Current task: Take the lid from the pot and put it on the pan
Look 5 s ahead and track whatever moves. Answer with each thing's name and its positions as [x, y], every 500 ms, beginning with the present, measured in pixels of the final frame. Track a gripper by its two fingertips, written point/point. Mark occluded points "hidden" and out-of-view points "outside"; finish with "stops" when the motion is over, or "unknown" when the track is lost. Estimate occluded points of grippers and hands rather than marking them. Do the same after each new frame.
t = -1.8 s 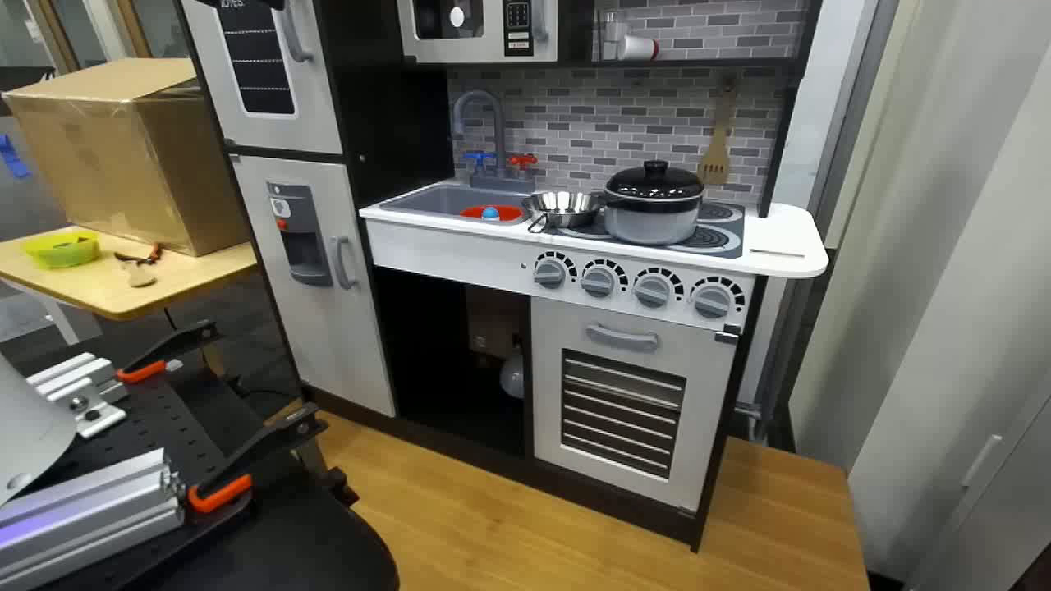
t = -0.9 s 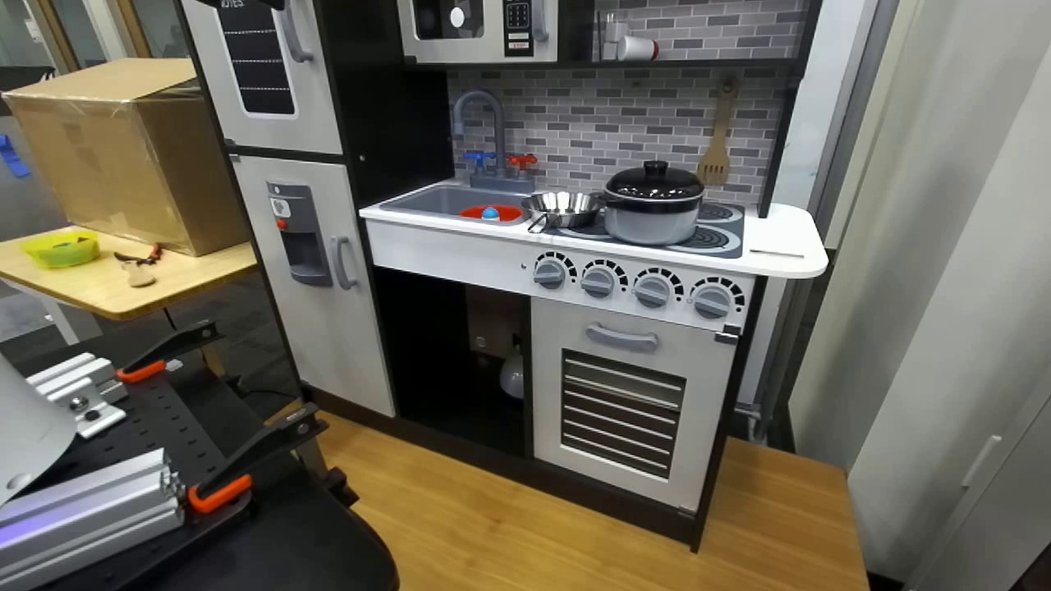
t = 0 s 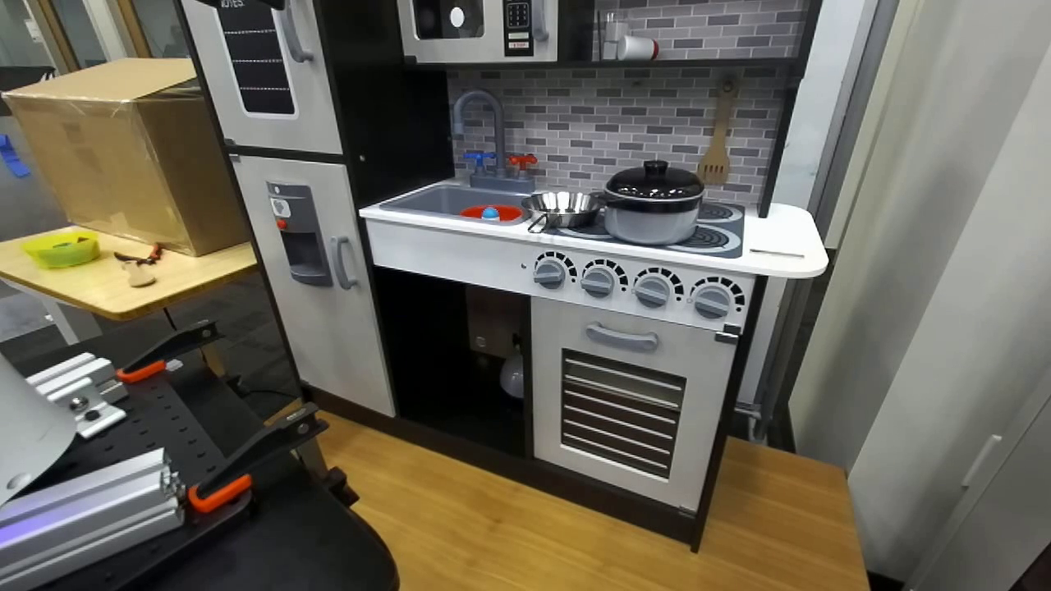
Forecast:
black two-finger gripper: [212, 7]/[278, 10] [292, 34]/[345, 30] [333, 33]/[388, 29] [371, 29]/[429, 27] [397, 35]/[458, 33] [438, 50]/[503, 47] [470, 58]/[535, 55] [476, 60]/[542, 57] [513, 74]/[579, 69] [550, 97]/[618, 91] [569, 109]/[637, 105]

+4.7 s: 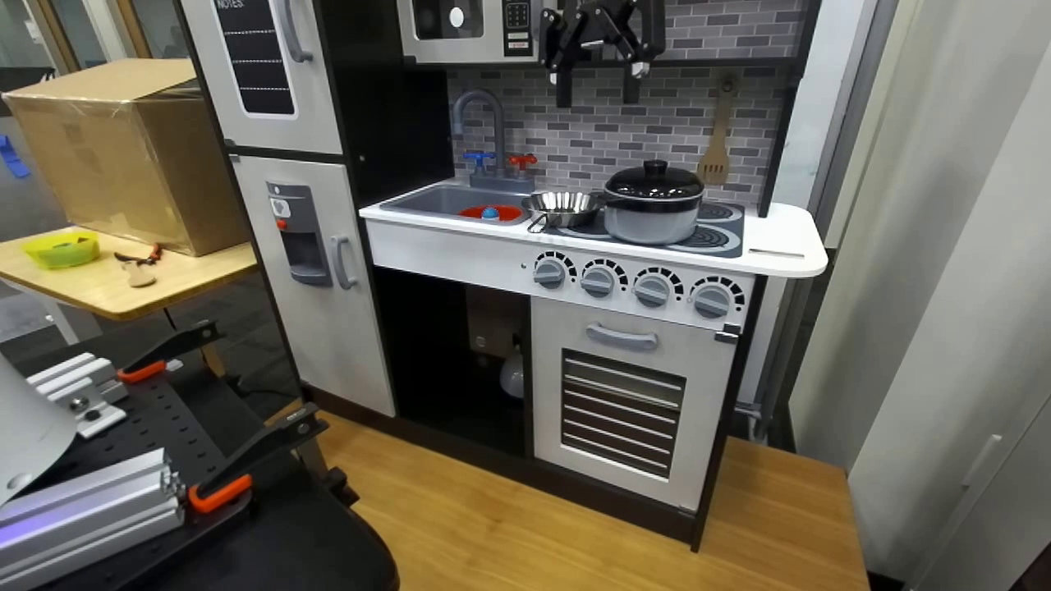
black two-finger gripper: [563, 108]/[631, 103] [574, 110]/[642, 106] [584, 112]/[653, 108] [595, 117]/[663, 114] [604, 136]/[670, 133] [623, 147]/[690, 144] [623, 156]/[687, 155] [622, 162]/[686, 162] [632, 177]/[691, 177] [655, 174]/[681, 176] [657, 173]/[681, 174]

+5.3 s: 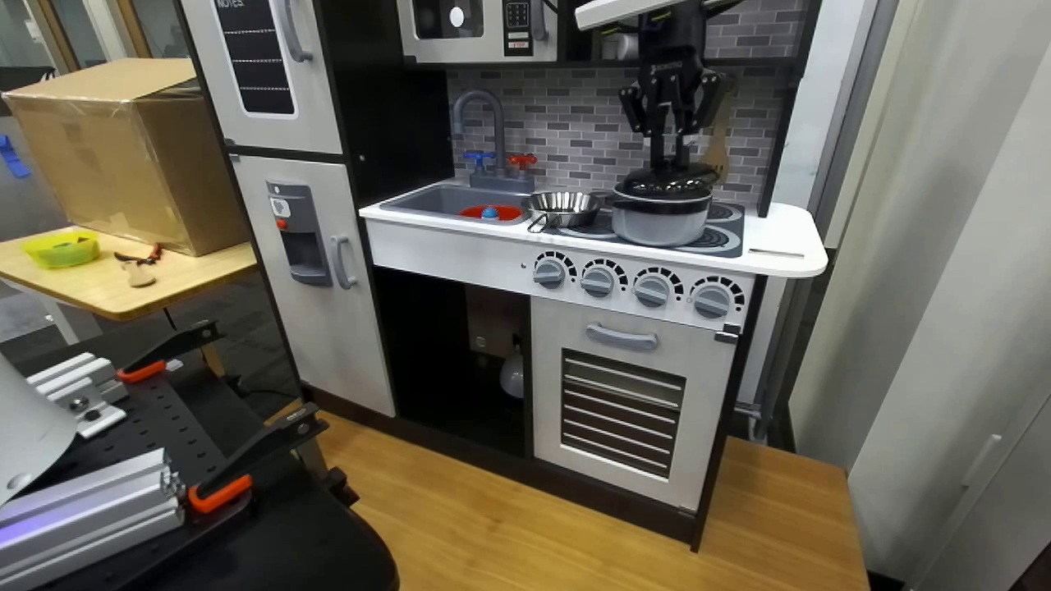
black lid with knob: [670, 177] [664, 150] [616, 130] [574, 119] [552, 129] [547, 145] [549, 161] [573, 183] [584, 189] stops
black two-finger gripper: [657, 169]/[681, 171] [651, 141]/[675, 141] [603, 122]/[628, 122] [561, 112]/[586, 111] [539, 122]/[564, 121] [534, 137]/[558, 137] [535, 153]/[560, 153] [561, 176]/[585, 176] [572, 182]/[595, 183] [569, 184]/[592, 184] [562, 186]/[588, 186]

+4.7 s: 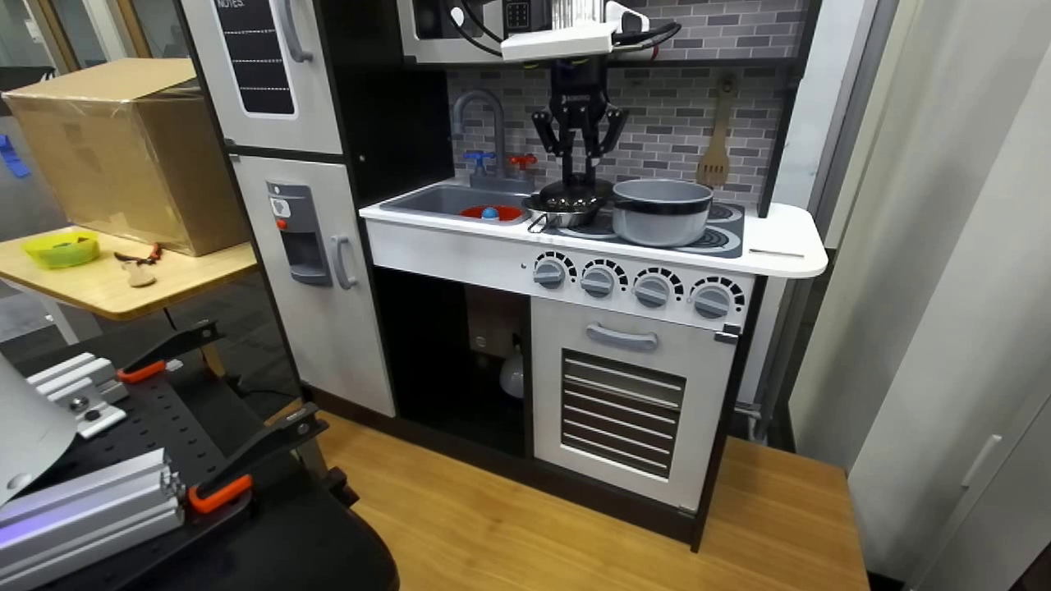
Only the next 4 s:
black two-finger gripper: [567, 186]/[590, 186] [560, 186]/[587, 186] [552, 186]/[585, 187] [546, 181]/[587, 183] [540, 153]/[601, 155] [534, 117]/[599, 116] [520, 92]/[586, 89] [476, 86]/[534, 82] [450, 85]/[502, 80]

